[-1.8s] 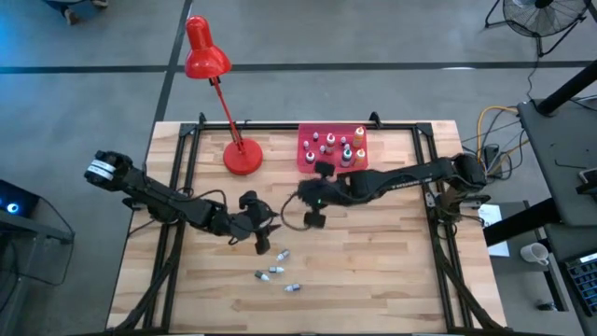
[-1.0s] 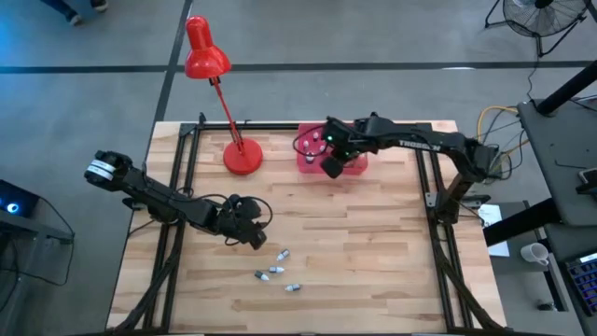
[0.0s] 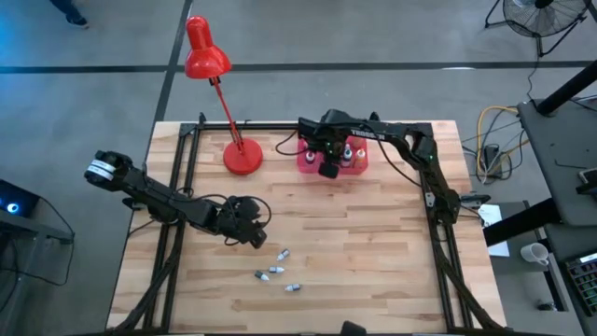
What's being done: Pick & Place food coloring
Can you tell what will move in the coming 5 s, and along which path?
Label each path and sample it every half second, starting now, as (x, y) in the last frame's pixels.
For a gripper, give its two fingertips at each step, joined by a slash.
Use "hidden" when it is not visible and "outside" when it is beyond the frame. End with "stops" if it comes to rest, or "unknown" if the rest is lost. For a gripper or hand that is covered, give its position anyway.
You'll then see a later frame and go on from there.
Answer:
robot's left gripper: (262, 216)/(267, 222) (261, 217)/(266, 223) (261, 217)/(266, 223) (261, 217)/(266, 223) (261, 217)/(266, 223) (261, 217)/(266, 223) (261, 217)/(266, 223) (263, 217)/(268, 223) (265, 226)/(269, 232) (259, 261)/(258, 270) (263, 273)/(260, 282)
robot's right gripper: (336, 161)/(336, 159) (335, 167)/(336, 164) (335, 168)/(336, 162) (336, 162)/(338, 157) (329, 163)/(329, 158) (324, 190)/(324, 185) (338, 225)/(336, 220) (329, 227)/(327, 221) (338, 225)/(338, 219) (346, 238)/(346, 232) (347, 241)/(346, 236)

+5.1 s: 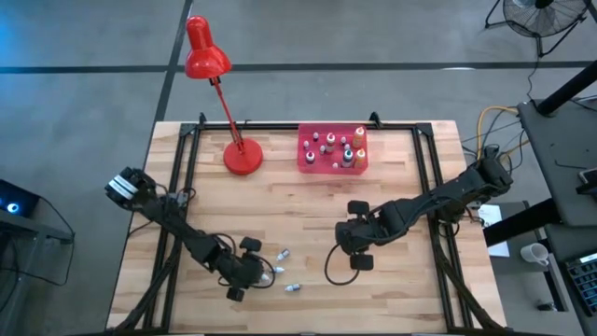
small green food coloring bottle: (262, 275) (266, 266) (282, 228) (291, 205) (294, 200) (297, 198) stops
robot's left gripper: (263, 273)/(261, 282) (265, 269)/(265, 271) (285, 215)/(285, 219) (291, 200)/(293, 204) (296, 196)/(297, 200) (296, 192)/(297, 196) (298, 193)/(300, 196) (298, 192)/(300, 195) (298, 191)/(300, 194) (298, 191)/(300, 196) (284, 178)/(291, 188)
robot's right gripper: (347, 241)/(346, 236) (339, 242)/(338, 237) (308, 226)/(308, 222) (296, 210)/(299, 201) (295, 199)/(298, 193) (299, 200)/(303, 195) (300, 199)/(304, 194) (301, 199)/(304, 196) (302, 198)/(303, 197) (302, 198)/(303, 196) (303, 189)/(304, 188)

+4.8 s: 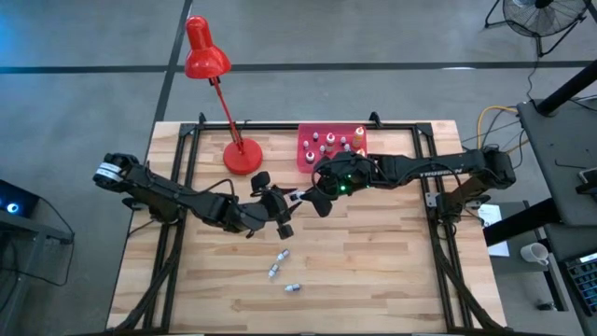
small green food coloring bottle: (297, 195) hidden hidden hidden hidden hidden hidden hidden hidden hidden (347, 147)
robot's left gripper: (296, 187)/(300, 197) (272, 196)/(280, 205) (270, 205)/(277, 214) (269, 209)/(276, 218) (268, 211)/(275, 219) (268, 211)/(275, 219) (268, 210)/(275, 219) (269, 210)/(276, 220) (272, 236)/(275, 246) (262, 259)/(267, 267) (270, 271)/(277, 279)
robot's right gripper: (302, 197)/(303, 195) (328, 171)/(330, 169) (342, 151)/(343, 150) (344, 146)/(346, 144) (346, 149)/(348, 147) (345, 150)/(347, 148) (346, 150)/(347, 148) (346, 139)/(349, 135) (348, 162)/(351, 155) (360, 189)/(365, 184) (362, 198)/(366, 192)

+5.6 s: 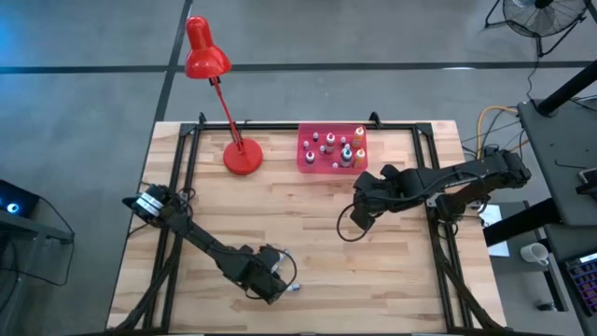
small dark food coloring bottle: (274, 268) hidden hidden hidden (206, 277) (210, 277) stops
robot's left gripper: (269, 268)/(277, 276) (274, 266)/(276, 267) (252, 272)/(254, 274) (236, 282)/(237, 284) (214, 284)/(216, 286) (203, 279)/(206, 282) (212, 278)/(216, 282) (234, 265)/(236, 270) (284, 245)/(287, 251) stops
robot's right gripper: (362, 198)/(365, 193) (356, 203)/(359, 199) (334, 225)/(335, 224) (329, 231)/(329, 230) (328, 230)/(328, 229) (328, 230)/(329, 229) (329, 230)/(330, 229) (329, 230)/(330, 229) (335, 230)/(336, 229) (343, 232)/(344, 231) (343, 231)/(344, 230)

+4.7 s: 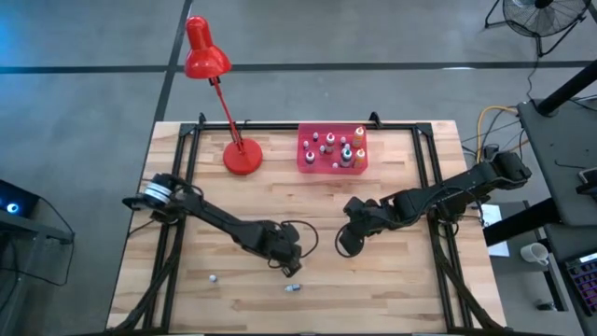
small white-labelled food coloring bottle: hidden hidden (236, 252) (215, 252) stops
robot's left gripper: (289, 248)/(293, 253) (283, 249)/(284, 251) (237, 252)/(238, 254) (210, 252)/(212, 255) (212, 252)/(214, 255) (221, 244)/(225, 251) (280, 242)/(280, 251) (296, 268)/(295, 278) (297, 281)/(296, 292) stops
robot's right gripper: (343, 232)/(344, 231) (343, 231)/(344, 229) (343, 231)/(344, 229) (343, 231)/(344, 229) (343, 231)/(344, 229) (345, 230)/(346, 229) (354, 230)/(355, 229) (359, 235)/(359, 233) (386, 223)/(386, 221) (383, 210)/(384, 209) (382, 207)/(383, 205)

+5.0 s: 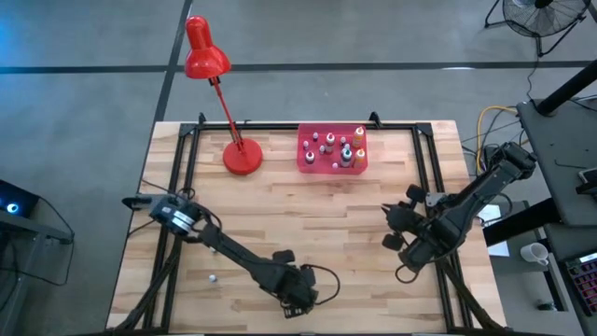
small teal food coloring bottle: hidden hidden hidden hidden hidden (232, 269) (240, 265) (243, 263) (243, 263) hidden (243, 263)
robot's left gripper: (296, 281)/(298, 291) (293, 287)/(294, 297) (293, 284)/(295, 291) (267, 282)/(269, 284) (243, 271)/(245, 273) (232, 269)/(234, 271) (240, 264)/(245, 269) (257, 245)/(261, 252) (260, 257)/(267, 260) (220, 248)/(228, 247) (210, 244)/(217, 243)
robot's right gripper: (382, 207)/(383, 205) (382, 203)/(382, 201) (381, 203)/(382, 201) (384, 204)/(385, 203) (391, 208)/(392, 206) (391, 213)/(392, 212) (385, 219)/(386, 218) (384, 219)/(384, 218) (381, 215)/(382, 214) (373, 215)/(374, 214) (374, 216)/(374, 214)

